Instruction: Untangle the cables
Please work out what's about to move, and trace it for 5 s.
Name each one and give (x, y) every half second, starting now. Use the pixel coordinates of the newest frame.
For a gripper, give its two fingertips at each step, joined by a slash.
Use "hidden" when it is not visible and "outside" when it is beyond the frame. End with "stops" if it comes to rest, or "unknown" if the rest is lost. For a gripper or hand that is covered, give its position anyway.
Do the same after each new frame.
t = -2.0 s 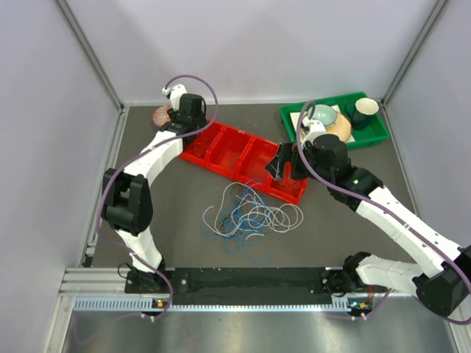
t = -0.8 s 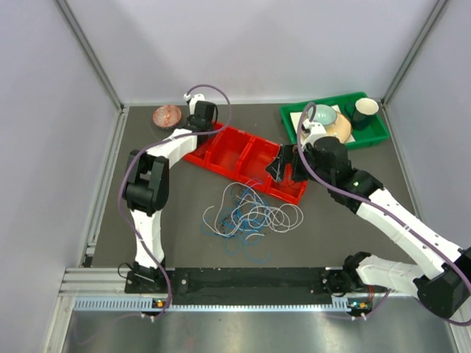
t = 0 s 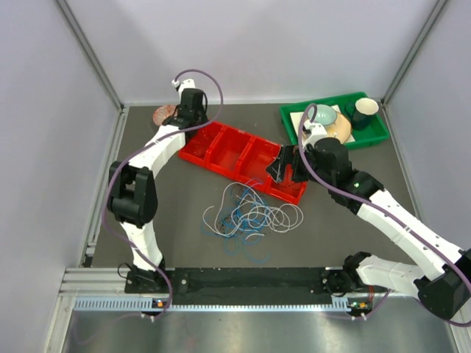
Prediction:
white cable: (239, 210) (239, 210) (239, 210) (239, 210) (239, 210) (239, 210) (239, 210) (237, 198) (234, 185) (228, 179) (226, 184)
white cable: (274, 218) (274, 218) (274, 218) (274, 218) (274, 218) (274, 218) (274, 218) (267, 215) (259, 213) (255, 216) (256, 216)
blue cable: (247, 211) (247, 211) (247, 211) (247, 211) (247, 211) (247, 211) (247, 211) (240, 206) (232, 205) (229, 210) (229, 211)
blue cable: (238, 235) (238, 235) (238, 235) (238, 235) (238, 235) (238, 235) (238, 235) (232, 231) (226, 229) stops
purple cable: (249, 197) (249, 197) (249, 197) (249, 197) (249, 197) (249, 197) (249, 197) (243, 194) (235, 196) (231, 207) (231, 208)
thin black cable: (239, 218) (239, 218) (239, 218) (239, 218) (239, 218) (239, 218) (239, 218) (235, 220) (230, 222) stops
robot's left gripper: (200, 119)/(201, 119) (195, 127)/(202, 124) (203, 144)/(203, 144) (198, 144)/(207, 141) (190, 126)/(209, 120) (223, 190)/(245, 195) (239, 216)/(256, 227) (245, 190)/(245, 190) (221, 148)/(221, 148) (213, 144)/(213, 144) (210, 143)/(210, 143)
robot's right gripper: (268, 168)/(291, 165) (268, 168)/(290, 166) (267, 169)/(290, 166) (266, 169)/(289, 167) (265, 170)/(288, 168) (279, 192)/(302, 190) (284, 196)/(308, 196) (285, 195)/(309, 195) (265, 201)/(287, 199) (256, 214)/(274, 212) (264, 206)/(285, 204)

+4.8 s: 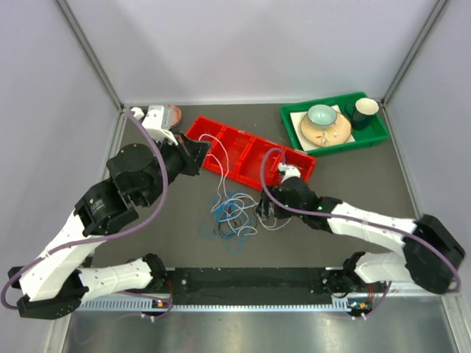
white cable: (224, 178) (228, 197) (232, 213) (232, 213) (235, 212) (226, 191) (216, 169) (211, 159) (208, 154) (206, 150) (213, 148)
white cable: (255, 216) (258, 216) (261, 216) (261, 216) (261, 216) (250, 209) (239, 202) (234, 202) (231, 205) (229, 208) (240, 211)
blue cable: (229, 210) (229, 212) (229, 214) (229, 214) (229, 214) (227, 206) (225, 197) (223, 195) (221, 197) (219, 199) (230, 203)
blue cable: (226, 231) (227, 232) (228, 232) (228, 232) (228, 232) (223, 226) (219, 219) (216, 218) (214, 219) (213, 220) (222, 222)
purple cable: (231, 207) (231, 209) (231, 210) (231, 210) (231, 210) (229, 202) (227, 193) (224, 191) (222, 193) (220, 194) (232, 200)
thin black cable: (230, 224) (232, 225) (233, 225) (233, 225) (233, 225) (229, 219) (225, 214) (223, 212) (222, 213) (222, 213) (229, 214)
robot's left gripper: (210, 143)/(210, 143) (221, 168)/(221, 168) (213, 190)/(238, 193) (233, 198)/(255, 207) (243, 194)/(243, 194) (222, 138)/(222, 138) (212, 123)/(212, 123) (193, 108)/(193, 108) (194, 103)/(194, 103) (193, 104)/(193, 104) (198, 80)/(198, 80)
robot's right gripper: (257, 209)/(279, 207) (274, 215)/(296, 213) (276, 217)/(299, 215) (284, 209)/(306, 209) (284, 210)/(307, 210) (278, 200)/(300, 200) (257, 203)/(279, 200) (239, 203)/(260, 199) (219, 208)/(238, 201) (206, 205)/(222, 200) (240, 209)/(241, 209)

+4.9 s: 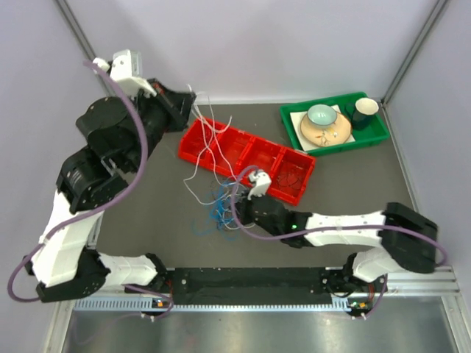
white cable: (210, 147) (228, 148) (217, 128) (209, 126) (202, 125) (196, 124) (196, 127) (196, 129) (207, 131) (224, 139) (228, 144)
white cable: (235, 208) (260, 223) (271, 223) stops
blue cable: (224, 200) (256, 215) (269, 223) (270, 225) (270, 227) (270, 229) (270, 229) (270, 229) (268, 221) (268, 216) (268, 216)
blue cable: (217, 221) (245, 230) (258, 234) (258, 234) (258, 235) (258, 235) (258, 235) (258, 235) (254, 234) stops
purple cable: (227, 197) (255, 213) (269, 219) (269, 221) (269, 223) (269, 224) (269, 224) (269, 224) (268, 220) (267, 212) (267, 212)
thin black cable: (226, 213) (244, 220) (255, 227) (256, 228) (257, 228) (258, 229) (258, 229) (259, 229) (261, 228) stops
robot's left gripper: (195, 93)/(195, 93) (195, 61)/(195, 61) (168, 49)/(168, 49) (156, 48)/(156, 48) (160, 49)/(160, 49) (163, 53)/(163, 53) (177, 64)/(177, 64) (175, 64)/(175, 64) (177, 68)/(177, 68) (208, 98)/(208, 98) (213, 108)/(213, 108)
robot's right gripper: (230, 205)/(230, 205) (282, 225)/(282, 225) (310, 235)/(310, 235) (297, 226)/(319, 227) (263, 221)/(285, 213) (242, 202)/(242, 201) (240, 172)/(248, 166) (222, 210)/(241, 196) (233, 184)/(233, 184) (242, 125)/(242, 125) (241, 124)/(241, 124)

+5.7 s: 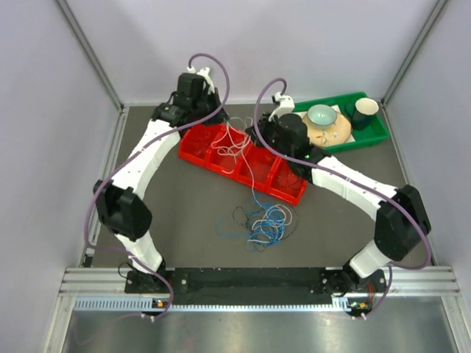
white cable: (233, 149) (235, 149) (234, 157) (230, 162) (231, 160) (232, 160) (230, 152) (228, 152) (225, 152) (226, 155) (229, 157)
robot's left gripper: (228, 118)/(228, 118) (230, 120)/(230, 120) (221, 135)/(238, 131) (203, 142)/(222, 141) (222, 157)/(237, 158) (234, 150)/(234, 150) (228, 119)/(228, 119) (225, 131)/(225, 131) (213, 123)/(213, 123) (227, 138)/(227, 138) (230, 153)/(230, 153)
robot's right gripper: (247, 129)/(247, 129) (248, 134)/(248, 134) (246, 135)/(246, 135) (239, 136)/(239, 136) (236, 132)/(236, 132) (228, 132)/(246, 135) (257, 163)/(277, 163) (267, 205)/(281, 204) (269, 202)/(282, 202) (271, 207)/(285, 207) (272, 207)/(285, 208)

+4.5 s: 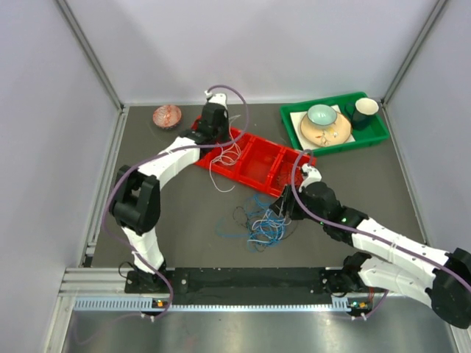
robot's left gripper: (225, 133)/(225, 133) (230, 152)/(230, 152) (230, 152)/(233, 152) (225, 137)/(243, 138) (225, 146)/(237, 146) (228, 148)/(241, 148) (212, 162)/(226, 160) (208, 188)/(217, 184) (218, 179)/(218, 179) (227, 142)/(227, 142) (225, 148)/(228, 146)

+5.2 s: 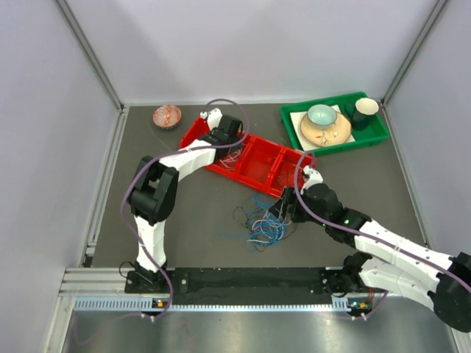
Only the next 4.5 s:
blue cable: (268, 218) (268, 218) (267, 219) (260, 207) (251, 192) (258, 178) (263, 171) (264, 153) (251, 144) (249, 148)
purple cable: (267, 218) (267, 218) (267, 218) (263, 200) (257, 177) (262, 164) (266, 160) (268, 165) (273, 172) (267, 170)
thin black cable: (263, 227) (263, 227) (263, 227) (262, 226) (260, 225) (260, 225) (260, 225) (256, 223) (251, 221) (251, 221)
robot's left gripper: (226, 149)/(236, 144) (219, 129)/(243, 121) (195, 152)/(220, 144) (191, 160)/(216, 152) (205, 159)/(227, 159) (231, 184)/(247, 189) (258, 195)/(273, 202) (265, 191)/(265, 191) (245, 148)/(245, 148) (251, 123)/(251, 123)
robot's right gripper: (270, 209)/(287, 209) (269, 198)/(290, 197) (264, 212)/(271, 210) (266, 176)/(266, 176) (261, 171)/(261, 171) (268, 151)/(269, 151) (270, 150)/(270, 150) (276, 147)/(276, 147) (293, 146)/(293, 146) (276, 151)/(277, 151)

